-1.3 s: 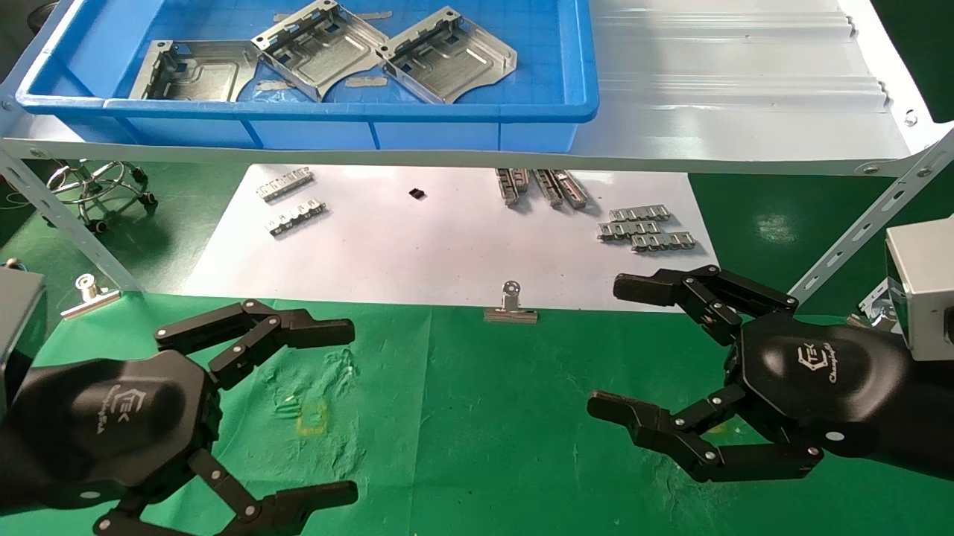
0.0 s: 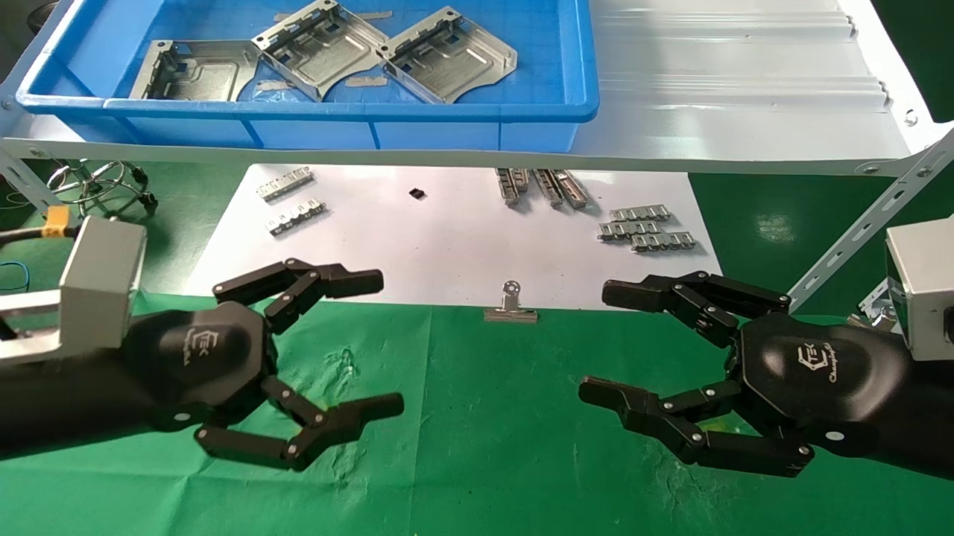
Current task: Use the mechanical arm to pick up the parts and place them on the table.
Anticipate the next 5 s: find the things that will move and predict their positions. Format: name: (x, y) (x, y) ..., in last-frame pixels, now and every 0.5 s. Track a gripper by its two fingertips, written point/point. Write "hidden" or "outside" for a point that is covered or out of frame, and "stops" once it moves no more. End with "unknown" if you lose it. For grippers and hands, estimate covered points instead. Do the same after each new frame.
stamped metal bracket: (450, 55) (450, 55) (450, 55) (450, 55) (450, 55) (450, 55) (447, 53) (441, 36) (413, 0) (395, 2) (362, 72)
robot's left gripper: (370, 407)/(359, 304) (404, 224)/(373, 147) (430, 59)/(385, 4) (426, 36)/outside (436, 45)/outside (434, 52)/(389, 6) (429, 44)/(395, 12) (416, 22)/(402, 9) outside outside outside
robot's right gripper: (549, 390)/(568, 292) (541, 365)/(553, 308) (539, 343)/(543, 325) stops

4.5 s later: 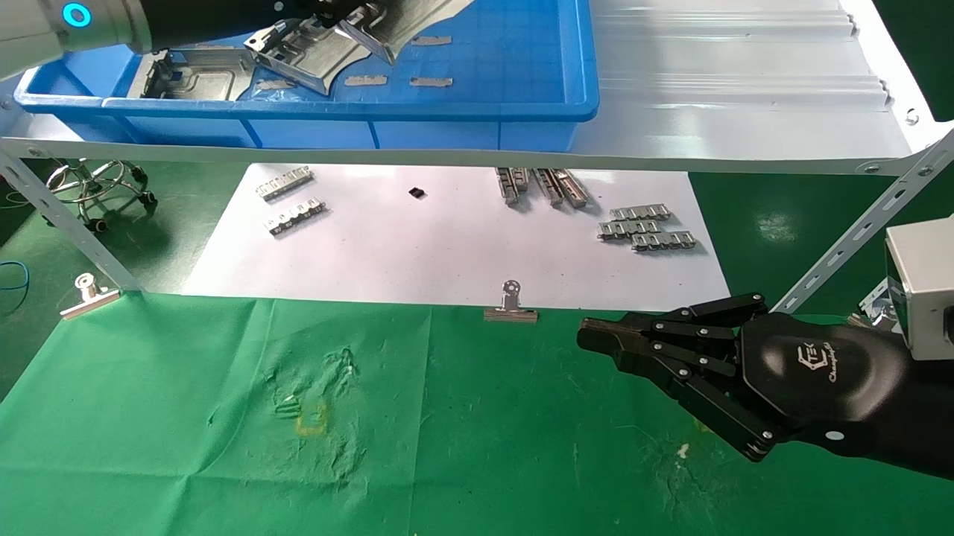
stamped metal bracket: (395, 2) (362, 72) (322, 194) (284, 370) (281, 455) (295, 441) (298, 422) (304, 424) stops
robot's left gripper: outside outside (333, 144)/(331, 129) (306, 339)/(308, 326) (302, 428)/(304, 417) (312, 409)/(314, 400) (314, 400)/(316, 391) (318, 401)/(320, 390) (316, 406)/(320, 371) (331, 420)/(332, 355) (347, 429)/(343, 345)
robot's right gripper: (540, 337)/(541, 331) (540, 337)/(541, 331) (540, 337)/(541, 331) (540, 337)/(541, 331) (540, 337)/(541, 331) (540, 337)/(541, 331) (540, 337)/(541, 331) (540, 337)/(541, 331) (540, 337)/(541, 331) (540, 341)/(543, 327) (540, 360)/(551, 311)

